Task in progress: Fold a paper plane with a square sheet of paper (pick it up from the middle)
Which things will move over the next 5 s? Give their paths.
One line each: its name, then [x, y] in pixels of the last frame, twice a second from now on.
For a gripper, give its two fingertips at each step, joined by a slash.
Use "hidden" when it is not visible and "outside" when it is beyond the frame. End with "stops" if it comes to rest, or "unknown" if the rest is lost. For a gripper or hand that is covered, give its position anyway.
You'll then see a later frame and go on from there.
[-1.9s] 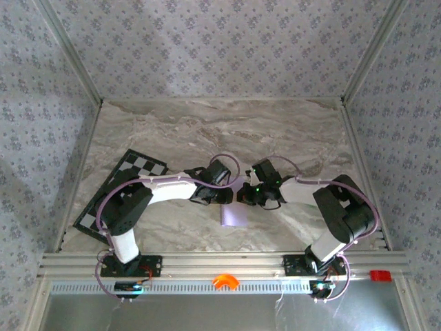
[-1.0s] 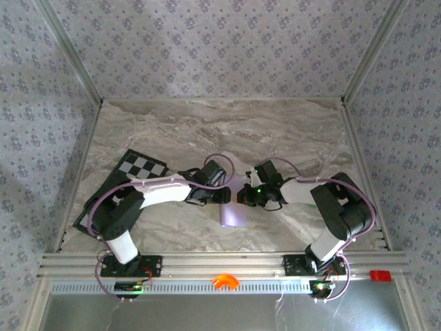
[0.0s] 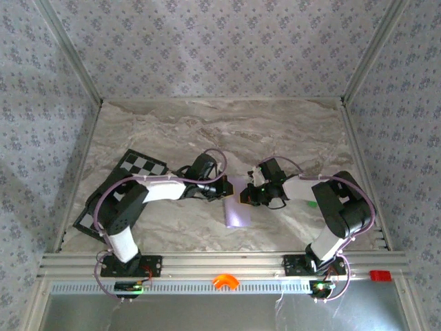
robot's left gripper: [234, 193]/[234, 192] [227, 200]/[228, 200] [230, 190]/[230, 190] [226, 190]/[227, 190] [231, 183]/[231, 183] [222, 179]/[222, 179] [217, 170]/[217, 170] [231, 186]/[231, 186] [220, 176]/[220, 175] [235, 194]/[235, 194] [232, 206]/[232, 206]

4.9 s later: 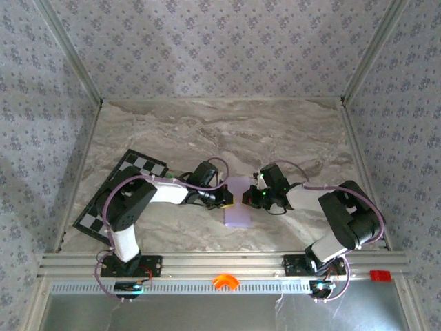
robot's left gripper: [234, 203]/[234, 203] [229, 208]/[229, 208] [231, 209]/[231, 209] [225, 214]/[225, 214] [236, 212]/[236, 212] [225, 224]/[225, 224] [232, 206]/[232, 206] [225, 221]/[225, 221] [218, 220]/[219, 220] [215, 195]/[217, 195] [229, 181]/[231, 180]
robot's right gripper: [243, 201]/[243, 201] [243, 202]/[243, 202] [243, 202]/[244, 202] [243, 202]/[244, 202] [244, 202]/[244, 202] [244, 202]/[244, 202] [244, 202]/[244, 202] [244, 202]/[244, 202] [244, 202]/[244, 202] [253, 184]/[259, 185] [257, 213]/[263, 216]

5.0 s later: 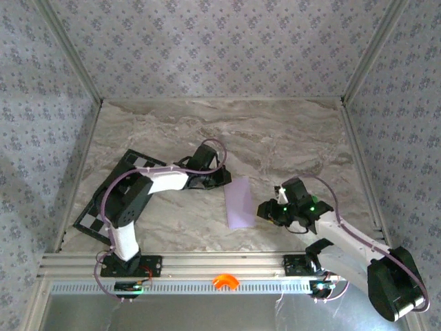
robot's right gripper: [257, 213]/[263, 216] [249, 218]/[256, 223] [249, 219]/[257, 225] [249, 219]/[256, 225] [249, 218]/[255, 224] [243, 212]/[249, 218] [242, 221]/[249, 228] [239, 220]/[246, 227] [240, 214]/[247, 221] [242, 200]/[250, 209] [243, 194]/[250, 201]

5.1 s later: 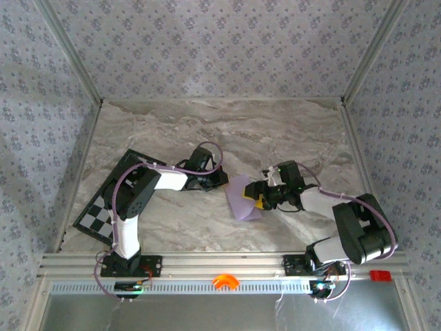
robot's left gripper: [228, 182]/[228, 182] [228, 182]/[229, 181] [229, 182]/[236, 180] [219, 186]/[226, 185] [224, 197]/[232, 199] [242, 211]/[251, 222] [243, 208]/[252, 220] [239, 211]/[243, 217] [240, 212]/[243, 217] [242, 215]/[242, 215] [238, 207]/[238, 207]
robot's right gripper: [242, 195]/[250, 201] [245, 197]/[249, 202] [248, 205]/[248, 205] [240, 198]/[243, 201] [242, 195]/[242, 195] [244, 196]/[244, 197] [244, 197]/[244, 197] [244, 197]/[244, 197] [244, 197]/[244, 197] [243, 196]/[245, 197] [264, 181]/[271, 187]

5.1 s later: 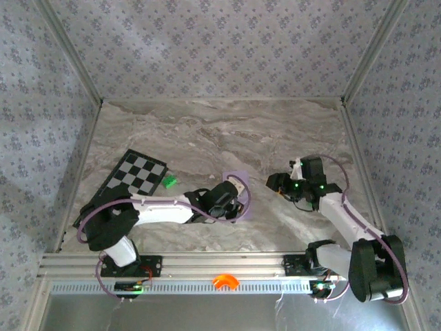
robot's right gripper: [267, 183]/[275, 189] [262, 197]/[264, 198] [254, 206]/[254, 206] [255, 210]/[255, 210] [255, 210]/[255, 210] [255, 209]/[255, 210] [255, 209]/[255, 210] [255, 209]/[255, 210] [255, 209]/[255, 210] [255, 203]/[256, 204] [246, 201]/[246, 201]

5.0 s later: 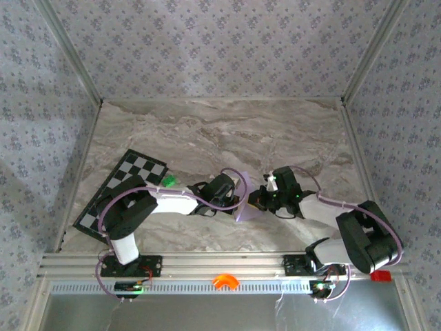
robot's right gripper: [247, 201]/[247, 201] [242, 201]/[243, 201] [241, 201]/[241, 201] [244, 206]/[244, 206] [248, 198]/[248, 199] [255, 198]/[255, 198] [259, 190]/[259, 190] [252, 196]/[252, 196] [259, 189]/[259, 189] [247, 198]/[247, 198] [249, 201]/[249, 201]

